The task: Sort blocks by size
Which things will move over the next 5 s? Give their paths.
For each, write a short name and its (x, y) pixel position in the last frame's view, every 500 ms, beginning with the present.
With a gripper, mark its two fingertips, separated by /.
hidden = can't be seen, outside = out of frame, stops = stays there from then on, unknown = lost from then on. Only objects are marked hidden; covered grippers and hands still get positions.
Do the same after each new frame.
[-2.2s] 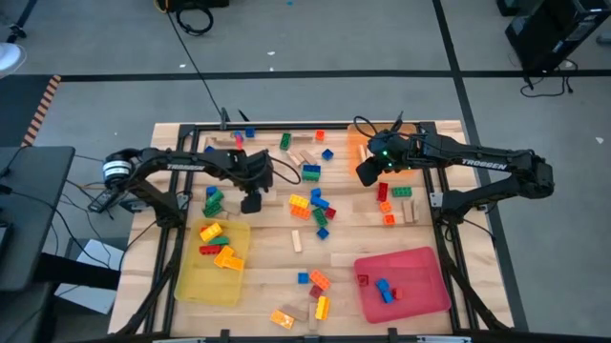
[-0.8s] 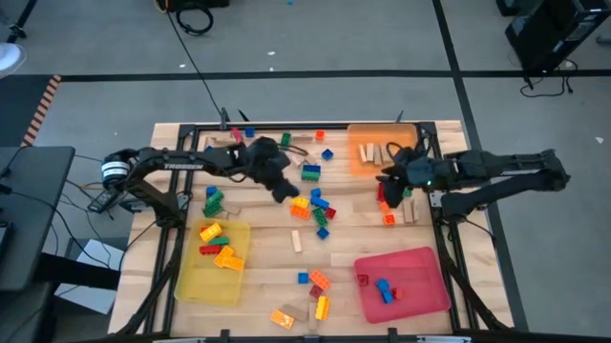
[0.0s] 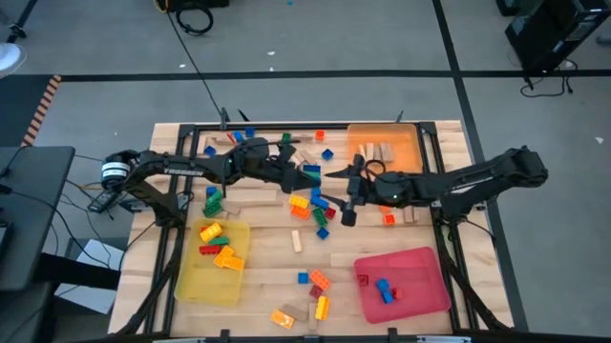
small blue block: (318, 182) (319, 182) (331, 182) (380, 208) hidden hidden hidden hidden hidden hidden hidden
robot's left gripper: (320, 181)/(321, 183) (320, 181)/(321, 183) (320, 178)/(322, 182) (321, 174)/(323, 184) (317, 172)/(321, 182) (318, 180)/(322, 192) (305, 198)/(310, 213) (297, 221)/(299, 238) (293, 272)/(290, 289) (281, 300)/(277, 317) (282, 308)/(277, 324)
robot's right gripper: (320, 195)/(324, 175) (307, 195)/(311, 178) (312, 192)/(315, 181) (377, 216)/(378, 206) (418, 257)/(419, 247) (414, 278)/(413, 267) (410, 283)/(410, 270) (411, 286)/(415, 271) (395, 285)/(400, 273) stops

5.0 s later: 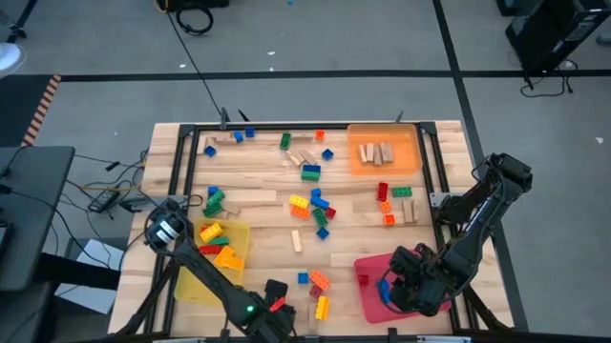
robot's left gripper: (282, 308)/(277, 324) (280, 311)/(277, 320) (267, 291)/(265, 302) (233, 247)/(236, 257) (216, 247)/(226, 255) (222, 247)/(234, 257) (235, 242)/(243, 257) (253, 222)/(258, 239) (263, 206)/(267, 223) stops
robot's right gripper: (393, 285)/(399, 274) (393, 286)/(399, 275) (392, 285)/(398, 274) (390, 283)/(396, 273) (387, 281)/(393, 270) (385, 279)/(391, 268) (355, 244)/(363, 236) (333, 213)/(342, 203) (328, 203)/(337, 190) (334, 217)/(339, 202) (329, 224)/(333, 211)

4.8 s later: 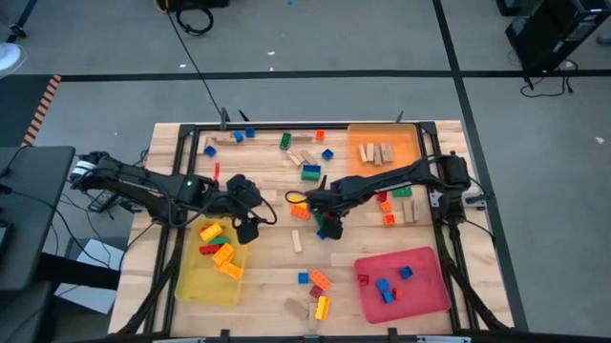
robot's left gripper: (262, 202)/(266, 219) (261, 202)/(265, 219) (245, 196)/(248, 213) (239, 190)/(241, 208) (240, 190)/(241, 208) (240, 186)/(241, 205) (240, 186)/(241, 204) (240, 184)/(242, 202) (241, 175)/(247, 192) (241, 178)/(251, 192) (227, 196)/(238, 207)
robot's right gripper: (330, 223)/(334, 208) (329, 222)/(331, 214) (338, 225)/(344, 218) (375, 260)/(384, 257) (389, 287)/(398, 284) (381, 291)/(390, 288) (376, 293)/(397, 288) (376, 278)/(390, 274) (373, 216)/(383, 210) (371, 183)/(379, 176) (354, 177)/(360, 168)

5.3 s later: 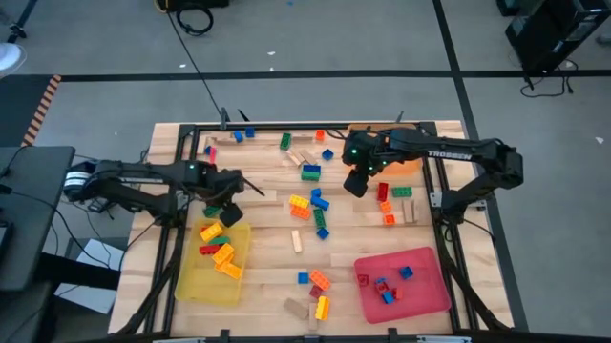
robot's left gripper: (224, 201)/(233, 214) (220, 199)/(228, 213) (213, 199)/(219, 213) (208, 205)/(213, 215) (217, 199)/(222, 206) (215, 198)/(221, 204) (209, 240)/(216, 246) (210, 265)/(217, 272) (205, 270)/(213, 276) (206, 269)/(215, 275) (206, 266)/(217, 274)
robot's right gripper: (350, 180)/(355, 171) (348, 175)/(352, 168) (348, 175)/(353, 168) (347, 175)/(352, 168) (347, 175)/(352, 167) (349, 176)/(354, 169) (345, 186)/(350, 179) (344, 195)/(349, 188) (344, 197)/(349, 190) (347, 205)/(352, 197) (357, 209)/(362, 201)

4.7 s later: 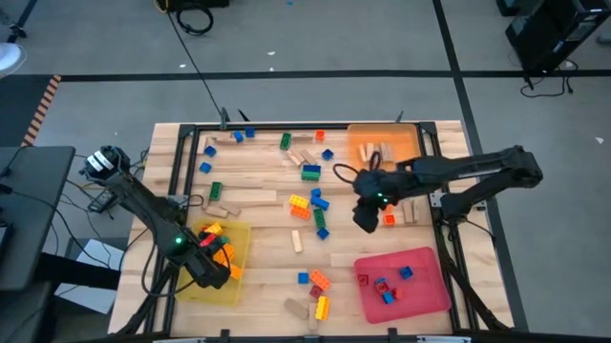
robot's left gripper: (206, 269)/(215, 275) (206, 266)/(219, 276) (215, 257)/(229, 265) (240, 223)/(252, 233) (245, 167)/(253, 181) (253, 158)/(258, 171) (254, 156)/(258, 169) (253, 156)/(259, 169) (253, 156)/(259, 168) (254, 155)/(260, 167) (255, 151)/(261, 163)
robot's right gripper: (353, 212)/(358, 204) (356, 209)/(361, 201) (331, 196)/(334, 187) (310, 170)/(313, 162) (294, 162)/(299, 150) (313, 147)/(326, 138) (323, 164)/(332, 151) (324, 160)/(333, 148) (325, 164)/(332, 154) (326, 161)/(330, 155) (321, 153)/(328, 147)

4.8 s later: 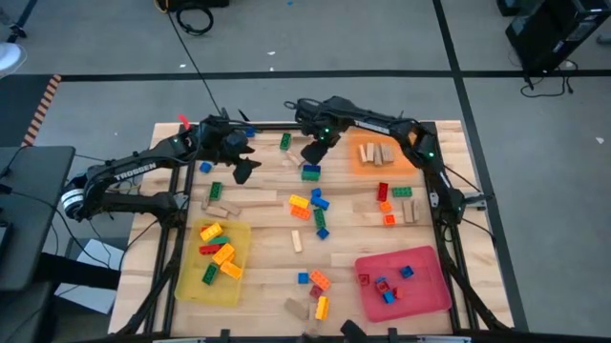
robot's left gripper: (255, 152)/(261, 164) (255, 151)/(261, 164) (256, 151)/(261, 164) (255, 151)/(261, 164) (254, 148)/(260, 161) (253, 148)/(260, 160) (222, 151)/(235, 158) (217, 155)/(231, 159) (206, 161)/(218, 167) (204, 162)/(217, 167) (204, 168)/(217, 174)
robot's right gripper: (320, 154)/(325, 149) (341, 172)/(349, 165) (380, 237)/(388, 232) (393, 280)/(401, 276) (393, 281)/(406, 275) (391, 281)/(403, 276) (391, 281)/(402, 276) (389, 279)/(399, 274) (386, 278)/(396, 274) (384, 278)/(393, 274) (382, 278)/(391, 275)

